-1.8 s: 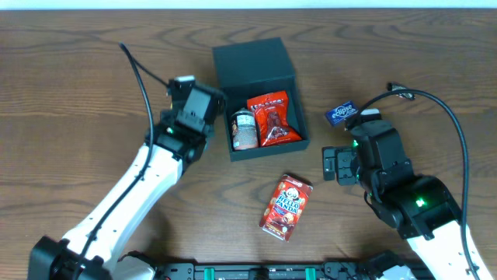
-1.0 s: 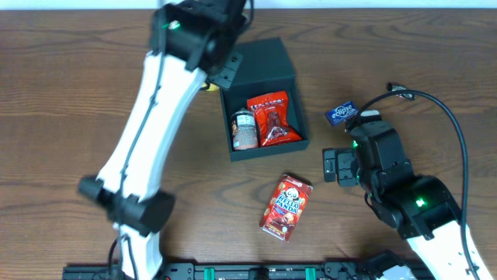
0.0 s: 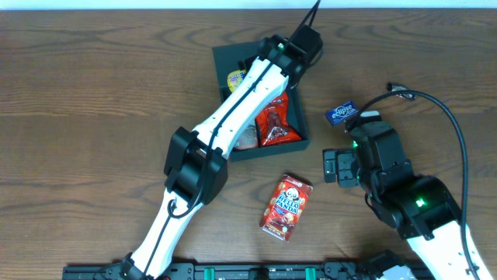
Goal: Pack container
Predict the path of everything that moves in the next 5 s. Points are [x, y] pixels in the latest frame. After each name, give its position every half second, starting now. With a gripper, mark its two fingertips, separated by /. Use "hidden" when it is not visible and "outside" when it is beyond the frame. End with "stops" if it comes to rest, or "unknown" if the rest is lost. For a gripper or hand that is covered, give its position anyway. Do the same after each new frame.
yellow Mentos bottle: [245, 79] [245, 85] [245, 92] [244, 96] hidden hidden hidden [244, 104] stops
robot's left gripper: [241, 69]/[248, 89] [241, 73]/[246, 93] [244, 88]/[248, 108] [244, 89]/[248, 108] [236, 87]/[242, 106] [234, 80]/[244, 113] [237, 76]/[247, 109] [230, 47]/[258, 86] [188, 69]/[234, 101] [151, 120]/[201, 138] [154, 146]/[200, 157]
robot's right gripper: [328, 154]/[372, 148] [328, 154]/[372, 148] [328, 155]/[372, 149] [328, 155]/[372, 149] [328, 155]/[373, 149] [328, 155]/[373, 149] [328, 154]/[373, 149] [331, 153]/[376, 148] [326, 157]/[370, 150] [318, 158]/[361, 150] [309, 182]/[349, 186]

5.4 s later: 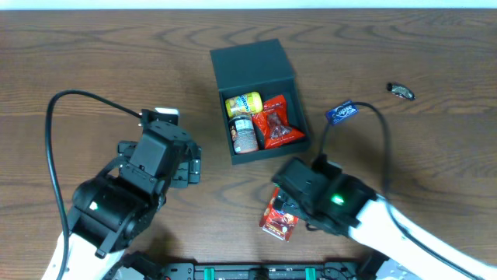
red Hello Panda box: [286, 207] [286, 207] [286, 207] [286, 207] [286, 207] [286, 207] [286, 207] [287, 207] [287, 188] [291, 154] [287, 121]
robot's left gripper: [143, 146]/[190, 150] [139, 151]/[185, 153] [140, 156]/[185, 159] stops
robot's right gripper: [284, 199]/[324, 214] [270, 194]/[304, 216] [267, 195]/[299, 217] [269, 199]/[300, 221] [269, 201]/[300, 222] [274, 205]/[296, 220] [276, 207]/[294, 219] [278, 207]/[290, 216] [270, 196]/[283, 201] [278, 159]/[291, 159] [277, 126]/[287, 125]

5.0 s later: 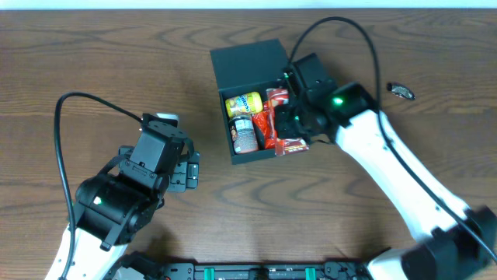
robot's left gripper: [143, 154]/[188, 158] [143, 154]/[188, 158] [147, 153]/[191, 158] [148, 154]/[192, 159] [149, 154]/[192, 159] [149, 153]/[192, 159] [149, 153]/[192, 159] [149, 153]/[193, 160] [153, 153]/[196, 161] stops
robot's right gripper: [277, 126]/[287, 125] [273, 130]/[281, 128] [283, 118]/[292, 116] [278, 114]/[288, 113] [274, 121]/[287, 120] [262, 117]/[297, 114] [300, 112]/[342, 109] [339, 82]/[376, 100] [340, 84]/[364, 115] [333, 82]/[351, 113] [331, 91]/[347, 121]

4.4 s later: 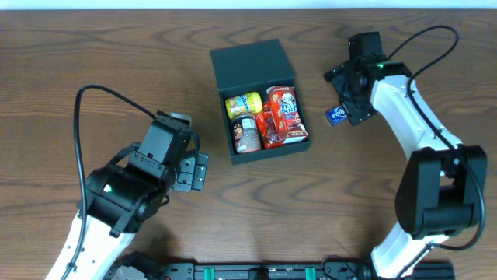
blue Eclipse gum pack: [342, 113] [342, 113] [342, 113] [342, 113] [342, 113] [342, 113] [340, 113] [338, 106] [333, 83] [274, 108] [268, 112]
robot's right gripper: [334, 82]/[352, 113] [330, 89]/[347, 119] [336, 93]/[351, 123] [335, 99]/[350, 128] [335, 101]/[350, 128] [338, 110]/[344, 120] [338, 110]/[343, 119] [329, 108]/[334, 118] [336, 72]/[345, 81] [267, 115]/[278, 116] [262, 115]/[273, 114]

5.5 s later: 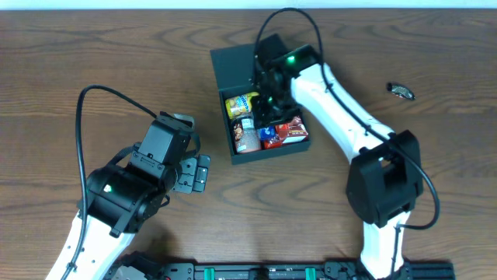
robot's right gripper: [258, 126]/[269, 124] [258, 134]/[268, 131] [244, 131]/[275, 125] [255, 103]/[295, 98] [364, 89]/[408, 83] [384, 70]/[421, 63] [390, 93]/[423, 87] [386, 85]/[416, 73] [382, 97]/[409, 87] [382, 97]/[409, 88] [386, 99]/[411, 91]

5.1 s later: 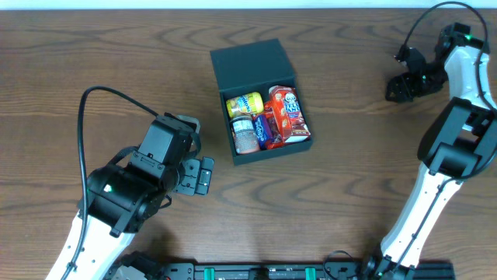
small dark wrapped candy: [401, 91] [399, 90] [399, 84] [400, 58] [345, 58] [285, 86] hidden hidden hidden hidden [269, 114]
robot's left gripper: [164, 156]/[205, 167] [164, 156]/[205, 167] [163, 156]/[205, 167] [163, 155]/[205, 166] [163, 156]/[205, 166] [152, 163]/[195, 173] [151, 163]/[194, 173] [151, 162]/[195, 173] [151, 162]/[195, 172] [138, 149]/[183, 151] [134, 94]/[166, 85]
robot's right gripper: [388, 98]/[409, 92] [394, 96]/[404, 93] [399, 91]/[399, 91] [414, 56]/[414, 56] [336, 57]/[336, 57] [263, 106]/[263, 106] [267, 115]/[267, 115] [270, 120]/[270, 120] [253, 122]/[283, 119] [266, 103]/[306, 98] [300, 131]/[345, 124]

